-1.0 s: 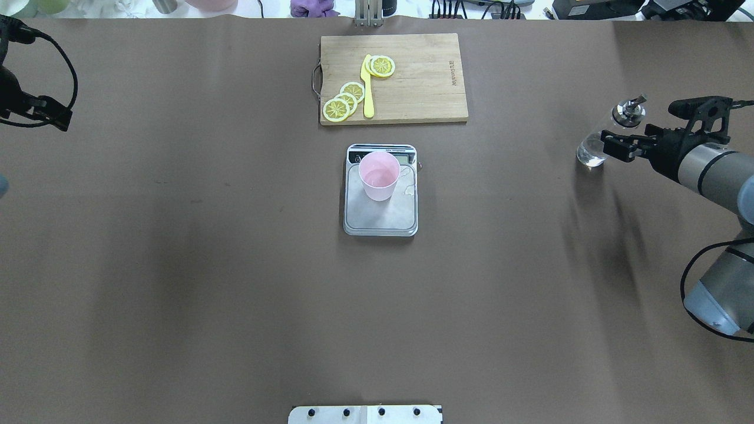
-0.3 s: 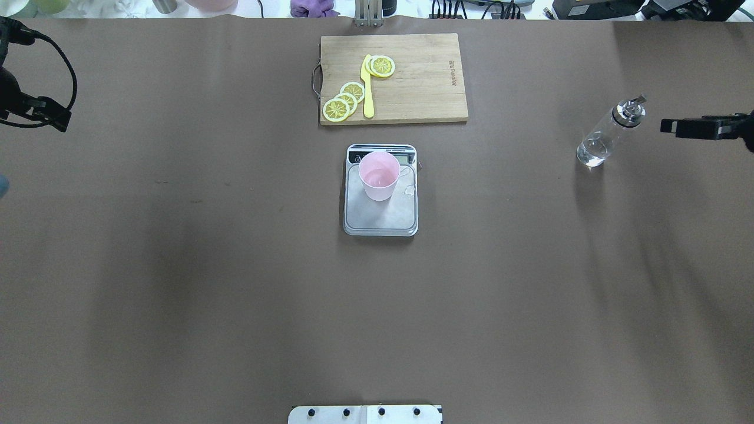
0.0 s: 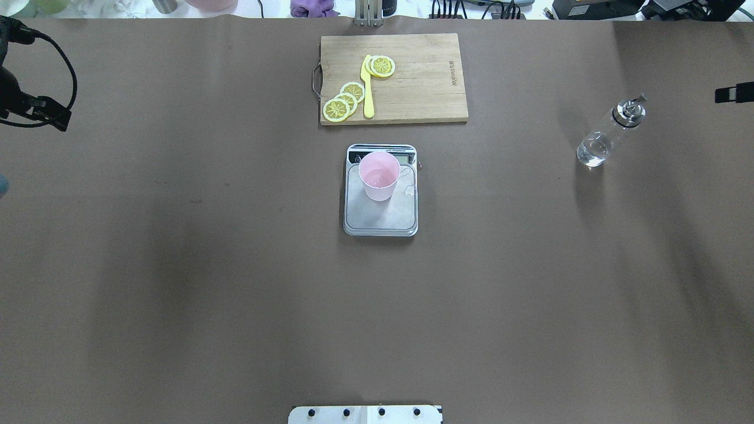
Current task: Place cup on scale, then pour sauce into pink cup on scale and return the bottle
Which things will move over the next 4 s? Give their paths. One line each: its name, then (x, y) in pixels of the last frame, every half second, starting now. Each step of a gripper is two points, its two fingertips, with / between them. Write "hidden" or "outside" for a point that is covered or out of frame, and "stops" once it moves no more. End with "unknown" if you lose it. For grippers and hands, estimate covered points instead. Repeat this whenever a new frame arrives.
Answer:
robot's left gripper: (8, 112)/(62, 125) (5, 113)/(59, 125) outside/(11, 125) outside outside outside outside stops
robot's right gripper: (713, 99)/(753, 94) outside outside outside outside outside outside outside outside

